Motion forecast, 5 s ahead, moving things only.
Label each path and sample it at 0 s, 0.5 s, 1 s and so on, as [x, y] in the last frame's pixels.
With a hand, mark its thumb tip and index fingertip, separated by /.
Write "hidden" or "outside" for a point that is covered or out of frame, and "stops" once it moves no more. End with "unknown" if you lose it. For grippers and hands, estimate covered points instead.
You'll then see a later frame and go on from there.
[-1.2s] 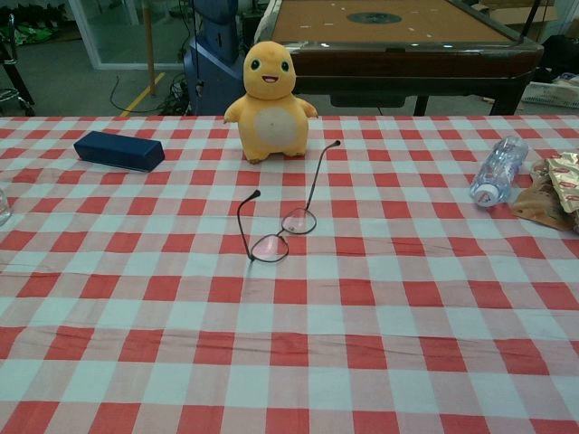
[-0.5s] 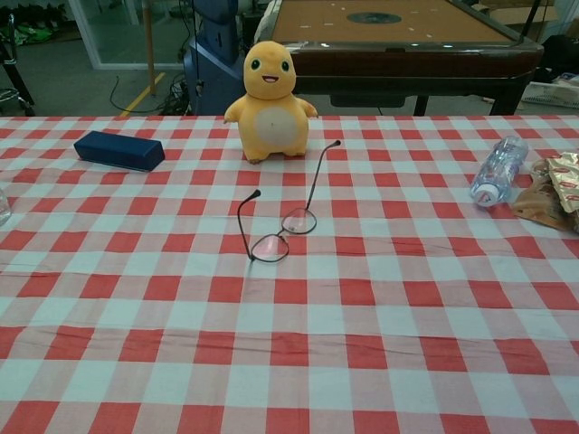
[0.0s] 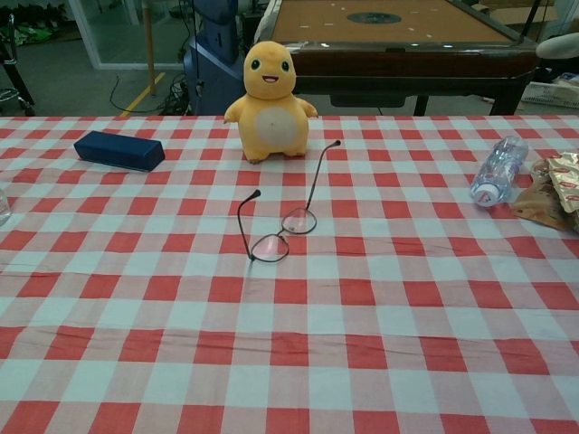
five-fingered robot hand: [577, 95]/[537, 51] [470, 143]/[403, 121] [405, 151]/[349, 131] [364, 169]/[311, 149] [336, 196]/[284, 176] [321, 219]/[272, 202] [316, 232]/[269, 215] [312, 229]/[267, 212] [327, 198]/[275, 178] [340, 182]/[271, 158] [326, 203]/[247, 178]

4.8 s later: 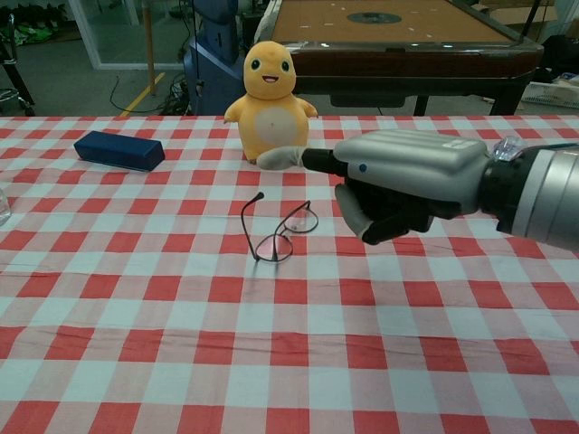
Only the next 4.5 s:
five-fingered robot hand: [340, 188]/[259, 161] [305, 224]/[229, 203] [299, 214]/[235, 193] [316, 209]/[262, 188] [328, 212]/[283, 193] [330, 220]/[289, 202] [328, 222]/[287, 203] [349, 188]/[299, 168] [454, 136]/[398, 105] [577, 108]/[547, 64]

